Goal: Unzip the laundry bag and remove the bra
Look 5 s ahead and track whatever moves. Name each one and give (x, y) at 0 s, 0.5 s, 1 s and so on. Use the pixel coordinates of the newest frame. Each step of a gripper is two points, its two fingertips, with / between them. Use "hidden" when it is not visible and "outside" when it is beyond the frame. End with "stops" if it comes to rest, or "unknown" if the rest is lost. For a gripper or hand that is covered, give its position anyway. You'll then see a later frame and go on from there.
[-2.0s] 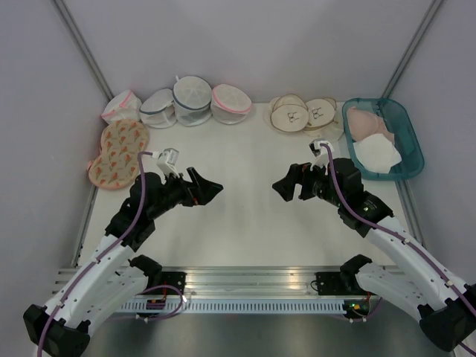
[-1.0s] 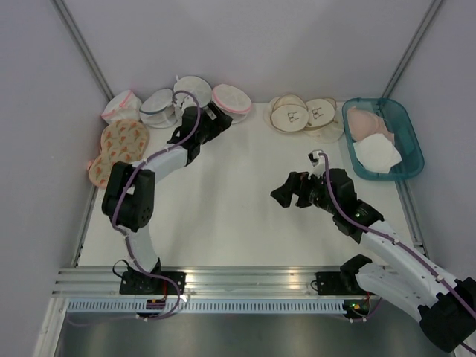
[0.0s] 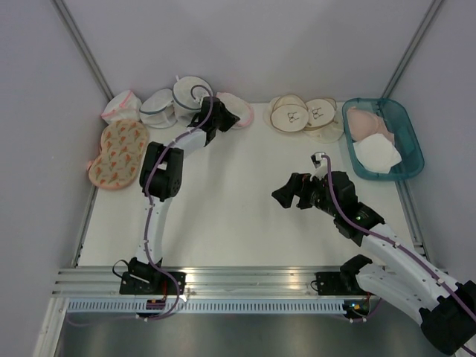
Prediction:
white mesh laundry bag with pink zipper: (234, 111) (256, 159) (273, 215) (266, 221) (262, 220) (262, 212) (265, 210) (263, 210) (263, 210) (264, 210) (260, 210)
robot's left gripper: (239, 120)/(239, 120) (248, 171)/(248, 171) (253, 219)/(253, 219) (246, 220)/(246, 220) (241, 214)/(243, 215) (213, 164)/(225, 162) (240, 216)/(248, 211) (257, 226)/(265, 219) (257, 223)/(264, 216) (256, 225)/(264, 217) (252, 226)/(261, 218)
robot's right gripper: (273, 193)/(292, 191) (282, 173)/(305, 175) (284, 172)/(307, 174) (273, 201)/(290, 199) (273, 215)/(273, 215) (277, 212)/(277, 212) (279, 214)/(279, 214) (274, 214)/(274, 214) (275, 214)/(275, 214) (275, 215)/(275, 215) (270, 217)/(270, 217)

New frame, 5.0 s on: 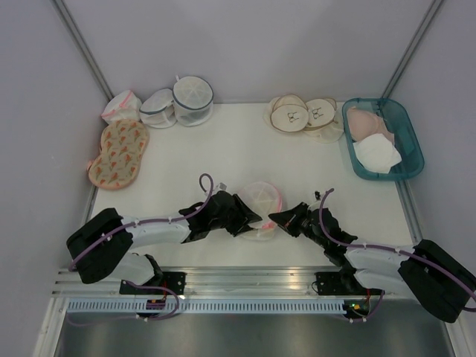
white mesh laundry bag with pink zipper: (260, 210) (254, 210) (254, 212) (257, 204) (259, 203) (259, 202) (257, 202) stops
robot's left gripper: (252, 225)/(260, 217) (239, 207)/(246, 200) (240, 198)/(248, 191) (238, 212)/(247, 206) (239, 219)/(249, 212) (234, 199)/(244, 191) (223, 200)/(235, 193) (236, 193)/(248, 187) (231, 194)/(243, 189) (230, 197)/(243, 192) (247, 196)/(250, 195)
robot's right gripper: (270, 217)/(270, 217) (266, 214)/(266, 214) (265, 219)/(265, 219) (263, 205)/(271, 218) (263, 210)/(270, 219) (267, 215)/(274, 222) (274, 209)/(275, 210) (276, 205)/(276, 205) stops

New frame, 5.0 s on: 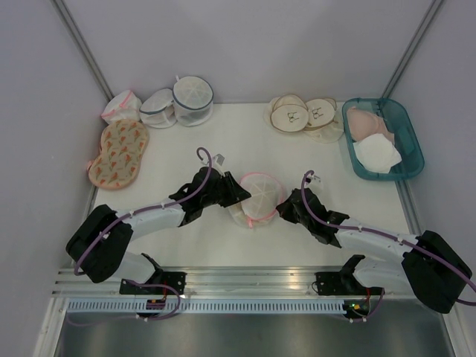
white mesh laundry bag with pink zipper: (255, 199) (247, 199) (241, 202) (239, 203) stops
robot's left gripper: (247, 196)/(250, 195) (245, 192)/(245, 192) (233, 194)/(233, 194) (232, 193)/(232, 193) (232, 193)/(232, 193) (232, 193)/(232, 193) (232, 193)/(232, 193) (232, 192)/(232, 192) (231, 194)/(231, 194) (231, 194)/(231, 194) (231, 190)/(231, 190)
robot's right gripper: (278, 207)/(278, 207) (260, 199)/(270, 199) (248, 222)/(255, 220) (244, 223)/(250, 222) (242, 220)/(248, 219) (242, 223)/(248, 221) (239, 225)/(245, 224) (236, 225)/(242, 224) (239, 219)/(242, 218) (243, 218)/(243, 218) (262, 213)/(262, 213)

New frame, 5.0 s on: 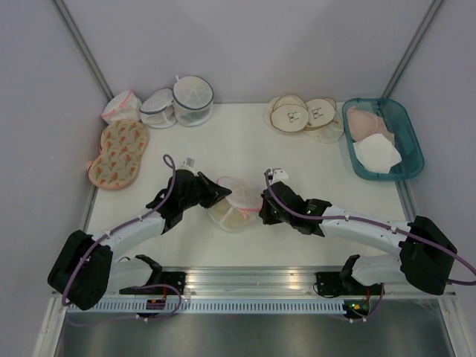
white mesh laundry bag with pink zipper: (237, 204) (243, 191) (249, 194) (251, 202) (254, 201) (255, 192) (262, 181) (256, 183) (254, 189) (256, 189) (259, 186)
robot's left gripper: (230, 191)/(230, 191) (241, 174)/(247, 173) (217, 186)/(232, 180) (234, 215)/(247, 207) (247, 205)/(247, 205) (243, 194)/(243, 194) (244, 184)/(254, 182) (220, 193)/(236, 186) (234, 199)/(246, 190) (246, 191)/(246, 191) (249, 185)/(249, 185)
robot's right gripper: (261, 213)/(261, 213) (274, 212)/(274, 212) (252, 221)/(252, 221) (238, 227)/(238, 227) (242, 224)/(242, 224) (265, 222)/(265, 222) (286, 199)/(286, 199) (252, 210)/(252, 210) (243, 216)/(243, 216) (246, 219)/(246, 219) (274, 207)/(274, 207)

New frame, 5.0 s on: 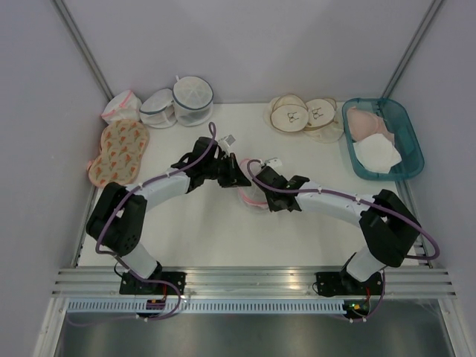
white mesh laundry bag with pink zipper: (260, 185) (260, 182) (258, 199) (261, 213) (262, 212) (257, 202) (259, 205) stops
robot's left gripper: (250, 184)/(250, 184) (219, 183)/(236, 179) (218, 202)/(233, 193) (238, 200)/(246, 193) (242, 193)/(242, 193) (236, 189)/(237, 188) (214, 194)/(226, 183) (192, 193)/(205, 180) (183, 196)/(197, 183) (179, 199)/(193, 185) (179, 199)/(193, 185)
robot's right gripper: (278, 203)/(278, 203) (286, 197)/(286, 197) (239, 219)/(239, 219) (237, 219)/(237, 219) (248, 222)/(248, 222) (273, 213)/(273, 213) (284, 210)/(301, 203) (246, 209)/(262, 197) (233, 235)/(244, 216) (240, 234)/(244, 223) (237, 222)/(237, 222)

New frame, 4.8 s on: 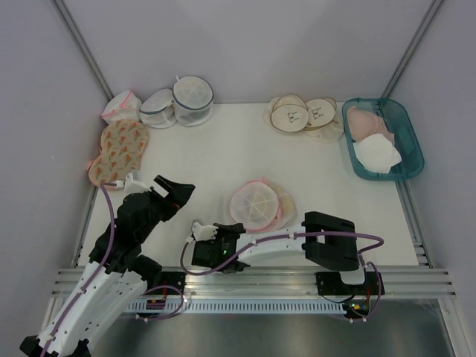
yellow bra: hidden hidden (260, 198) (261, 199) (261, 197) (257, 196) (247, 200) (242, 205) (242, 206) (243, 206) (242, 201)
robot's left gripper: (179, 199)/(192, 186) (184, 198)/(199, 185) (222, 205)/(239, 199) (236, 196)/(247, 195) (240, 198)/(241, 198) (241, 188)/(241, 188) (234, 202)/(234, 202) (230, 210)/(230, 210) stops
robot's right gripper: (240, 223)/(240, 223) (246, 193)/(246, 193) (288, 185)/(288, 185) (299, 182)/(299, 182) (304, 181)/(304, 181) (312, 192)/(334, 195) (263, 187)/(282, 187) (238, 198)/(250, 196) (223, 198)/(241, 196) (237, 198)/(238, 198) (242, 194)/(242, 194)

